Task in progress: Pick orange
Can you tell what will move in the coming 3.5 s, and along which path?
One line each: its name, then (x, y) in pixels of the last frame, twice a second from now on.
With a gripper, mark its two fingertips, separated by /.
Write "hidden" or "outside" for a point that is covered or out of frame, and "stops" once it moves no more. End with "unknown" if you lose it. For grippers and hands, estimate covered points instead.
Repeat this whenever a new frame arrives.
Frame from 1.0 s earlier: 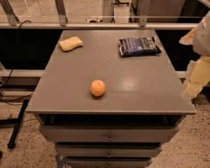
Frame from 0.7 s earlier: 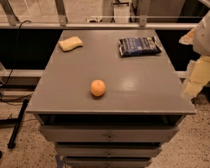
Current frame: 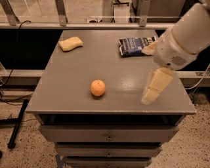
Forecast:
orange: (98, 88) (98, 88) (98, 88) (98, 88) (98, 88) (98, 88) (97, 82) (96, 73)
robot gripper: (145, 102)/(143, 51) (118, 106)/(118, 58) (105, 108)/(107, 62) (97, 108)/(100, 67) (93, 107)/(96, 72) (92, 98)/(94, 78) (91, 88)/(93, 74) (90, 79)/(91, 65)

